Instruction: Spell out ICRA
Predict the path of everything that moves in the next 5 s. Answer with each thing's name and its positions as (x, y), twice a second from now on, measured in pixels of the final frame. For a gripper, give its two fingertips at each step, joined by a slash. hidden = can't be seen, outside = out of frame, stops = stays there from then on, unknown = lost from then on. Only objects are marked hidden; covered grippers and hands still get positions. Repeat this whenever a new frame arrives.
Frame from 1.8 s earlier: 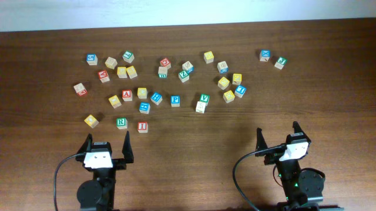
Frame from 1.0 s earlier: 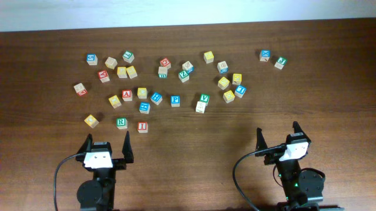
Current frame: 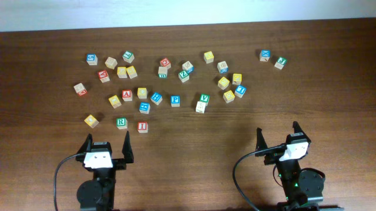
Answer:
red letter I block: (143, 127) (143, 127) (143, 127) (143, 127) (143, 127) (143, 127) (143, 127) (143, 127) (145, 127) (151, 131) hidden
robot's left gripper: (92, 135)/(124, 133) (123, 126)/(153, 144) (108, 129)/(148, 153) (117, 96)/(147, 109) (120, 109)/(150, 107) (123, 120)/(151, 117) (132, 130)/(156, 128) (134, 129)/(154, 127) (141, 129)/(150, 128) (144, 134)/(149, 134) (172, 142)/(177, 142)

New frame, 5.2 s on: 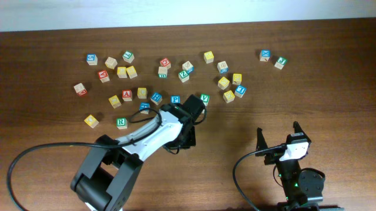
robot's left gripper: (177, 145)/(182, 145) (175, 144)/(181, 143) (165, 141)/(191, 141) (131, 94)/(162, 83) (84, 104)/(112, 84) (95, 122)/(122, 107) (134, 97)/(162, 91) (78, 116)/(104, 97) (79, 124)/(106, 104) (100, 118)/(129, 104) (99, 114)/(129, 102)

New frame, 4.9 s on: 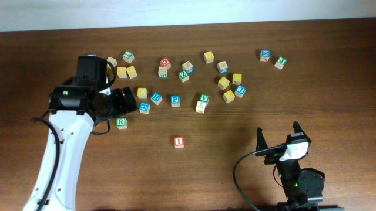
robot's left gripper: (103, 116)/(132, 104) (76, 117)/(103, 99) (89, 115)/(115, 99) (87, 115)/(114, 100) (89, 118)/(115, 102) (89, 119)/(116, 103) (89, 119)/(116, 104) (93, 119)/(120, 105) (117, 78)/(146, 75) (123, 81)/(152, 79) (127, 85)/(155, 83)
robot's right gripper: (259, 129)/(290, 124) (259, 129)/(290, 124) (259, 129)/(290, 124) (259, 129)/(290, 124) (259, 129)/(290, 124) (263, 125)/(283, 128) (259, 126)/(273, 122) (253, 137)/(272, 121) (256, 131)/(279, 129) (264, 130)/(292, 130) (260, 141)/(287, 143)

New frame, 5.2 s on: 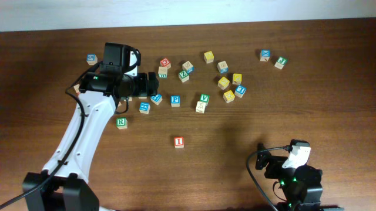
robot's left gripper: (126, 85)/(155, 84) (124, 85)/(153, 83) (127, 73)/(154, 71) (127, 67)/(154, 64) (129, 73)/(155, 71) (135, 86)/(154, 85) (136, 89)/(152, 88) (136, 91)/(152, 90) (136, 91)/(151, 90) (138, 93)/(150, 92) (141, 92)/(146, 92)

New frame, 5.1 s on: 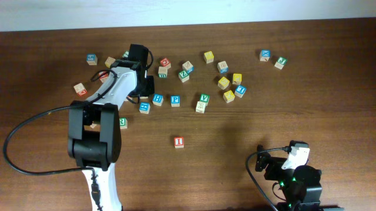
yellow letter C block: (143, 93) hidden hidden hidden hidden hidden hidden hidden (192, 141) stops
robot's left gripper: (141, 92)/(146, 92) (143, 80)/(148, 79) (193, 138)/(198, 138) (203, 142)/(208, 142) (189, 142)/(194, 142) (187, 139)/(192, 138) (186, 139)/(195, 139) (185, 128)/(196, 127) (193, 108)/(197, 109) (113, 82)/(130, 75) (117, 97)/(139, 89)

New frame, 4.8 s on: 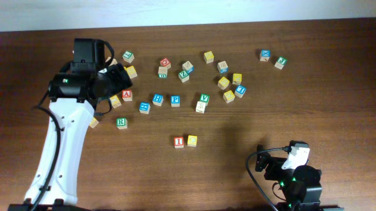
green letter R block: (122, 123) (122, 123) hidden (122, 123) (122, 123) (122, 123) (123, 123) (130, 116) (201, 141) hidden hidden
robot's left gripper: (103, 89)/(125, 78) (143, 93)/(166, 90) (157, 97)/(179, 96) (110, 121)/(136, 114) (110, 124)/(133, 119) (116, 124)/(129, 123) (119, 124)/(126, 123) (129, 117)/(134, 116) (207, 132)/(212, 133) (225, 149)/(230, 151) (207, 144)/(212, 145)

